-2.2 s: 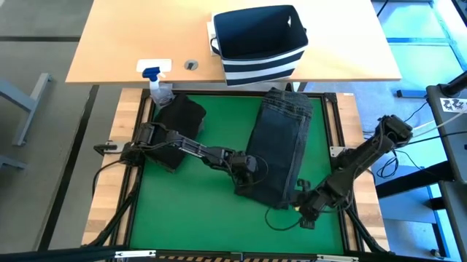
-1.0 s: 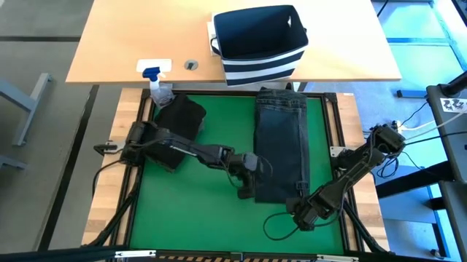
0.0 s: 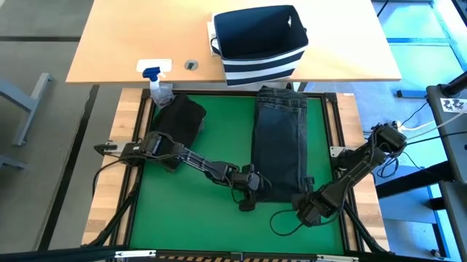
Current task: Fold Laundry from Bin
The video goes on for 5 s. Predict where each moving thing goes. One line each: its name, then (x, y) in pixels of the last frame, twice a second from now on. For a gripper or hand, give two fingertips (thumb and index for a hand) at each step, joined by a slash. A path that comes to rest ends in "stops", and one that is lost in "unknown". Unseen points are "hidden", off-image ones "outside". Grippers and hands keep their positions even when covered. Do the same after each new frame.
robot's left gripper: (256, 188)/(256, 195) (257, 188)/(257, 194) (255, 188)/(254, 194) (258, 189)/(258, 196) (264, 191)/(263, 198) (260, 194)/(258, 204) (259, 188)/(258, 197) (259, 186)/(258, 187) (251, 199)/(251, 200) (237, 224)/(237, 225) (247, 181)/(247, 183)
robot's right gripper: (305, 202)/(305, 201) (291, 206)/(291, 206) (316, 192)/(316, 192) (298, 218)/(298, 217) (292, 216)/(293, 208) (293, 208)/(294, 192) (294, 204)/(295, 190) (296, 194)/(297, 188) (291, 204)/(291, 202) (287, 246)/(286, 245) (294, 220)/(293, 218)

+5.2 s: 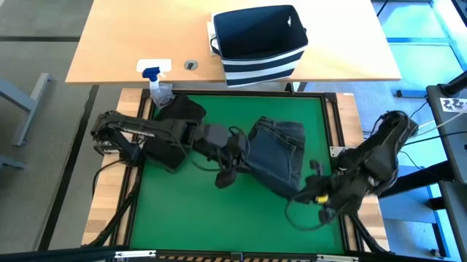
dark blue jeans: (277, 156) (270, 154) (262, 165) (257, 175) stops
robot's left gripper: (252, 171)/(252, 172) (242, 170)/(242, 171) (219, 194)/(219, 199) (234, 160)/(234, 166) (236, 123)/(237, 129) (237, 104)/(240, 111) (236, 101)/(240, 109) (236, 100)/(240, 108) (236, 100)/(239, 108) (235, 95)/(239, 104) (238, 106)/(240, 114)
robot's right gripper: (300, 201)/(299, 199) (285, 192)/(285, 190) (274, 214)/(273, 209) (296, 180)/(299, 171) (296, 144)/(302, 139) (289, 131)/(296, 124) (288, 128)/(294, 121) (285, 126)/(290, 119) (281, 134)/(286, 127) (282, 133)/(287, 127) (283, 128)/(288, 121)

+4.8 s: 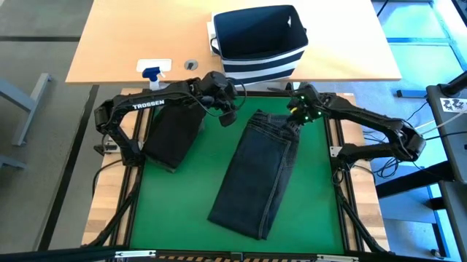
dark blue jeans: (257, 175) (257, 175) (257, 175) (257, 175) (257, 175) (255, 175) (255, 175) (255, 175) (255, 175) (258, 169) (263, 158)
robot's left gripper: (237, 100)/(240, 108) (236, 114)/(239, 122) (229, 110)/(232, 118) (232, 112)/(235, 120) (247, 124)/(250, 129) (254, 123)/(257, 128) (258, 126)/(258, 127) (260, 123)/(260, 123) (260, 123)/(260, 123) (260, 122)/(260, 123) (265, 107)/(266, 108)
robot's right gripper: (282, 128)/(287, 122) (285, 138)/(290, 132) (282, 140)/(287, 133) (284, 139)/(289, 132) (285, 139)/(289, 131) (285, 140)/(289, 132) (287, 141)/(291, 133) (290, 140)/(295, 131) (286, 147)/(289, 138) (286, 140)/(287, 139) (298, 116)/(298, 115)

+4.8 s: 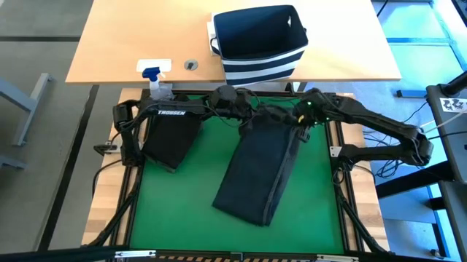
dark blue jeans: (260, 165) (267, 148) (267, 148) (267, 148) (267, 148) (267, 148) (267, 148) (267, 148) (267, 148) (265, 152) (255, 167)
robot's left gripper: (264, 115)/(264, 116) (261, 95)/(262, 96) (255, 97)/(257, 101) (247, 100)/(249, 106) (254, 116)/(255, 128) (248, 163)/(245, 177) (243, 176)/(241, 190) (243, 178)/(240, 190) (240, 184)/(237, 192) (238, 193)/(237, 193) (228, 216)/(228, 216)
robot's right gripper: (294, 126)/(294, 126) (300, 104)/(300, 104) (300, 105)/(305, 99) (277, 130)/(280, 123) (274, 159)/(276, 150) (272, 180)/(274, 169) (270, 208)/(272, 190) (275, 204)/(278, 188) (275, 201)/(277, 186) (275, 194)/(275, 192) (277, 219)/(277, 217)

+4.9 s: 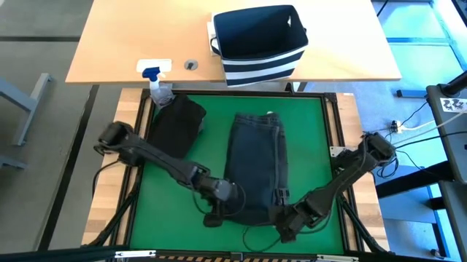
dark blue jeans: (255, 170) (251, 157) (252, 145) (252, 132) (253, 128) stops
robot's left gripper: (229, 216)/(229, 217) (233, 188)/(233, 188) (237, 124)/(238, 125) (236, 105)/(236, 105) (230, 92)/(233, 96) (239, 108)/(242, 112) (232, 110)/(235, 114) (228, 110)/(231, 114) (221, 120)/(229, 124) (223, 125)/(232, 128) (229, 126)/(234, 129)
robot's right gripper: (275, 219)/(275, 217) (281, 196)/(280, 194) (273, 139)/(273, 137) (268, 112)/(269, 109) (269, 100)/(275, 92) (254, 112)/(259, 104) (255, 117)/(261, 110) (271, 115)/(278, 109) (275, 122)/(282, 119) (272, 127)/(278, 125) (269, 130)/(275, 129)

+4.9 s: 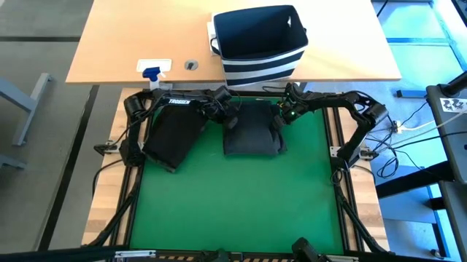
dark blue jeans: (253, 128) (256, 127) (258, 123) (259, 103) (258, 70) (256, 33) (255, 29) (252, 37) stops
hand on the left: outside outside outside outside outside (217, 209)/(209, 198) (217, 199)/(207, 187) (205, 195)/(191, 183) (181, 224)/(165, 202) outside outside
hand on the right: outside outside outside outside outside (293, 199)/(302, 188) (286, 192)/(300, 179) (287, 190)/(302, 178) (298, 202)/(315, 188) outside outside
robot's left gripper: (228, 125)/(234, 129) (236, 127)/(237, 128) (239, 120)/(240, 121) (242, 106)/(242, 107) (239, 49)/(240, 50) (237, 20)/(237, 21) (237, 26)/(238, 27) (227, 29)/(231, 33) (213, 20)/(218, 26) (194, 59)/(198, 65) (184, 107)/(187, 112)
robot's right gripper: (269, 131)/(275, 129) (272, 131)/(273, 130) (271, 123)/(271, 122) (269, 106)/(270, 106) (269, 52)/(269, 52) (266, 17)/(266, 17) (271, 32)/(273, 32) (271, 32)/(278, 31) (276, 23)/(283, 20) (249, 55)/(254, 48) (232, 107)/(234, 99)

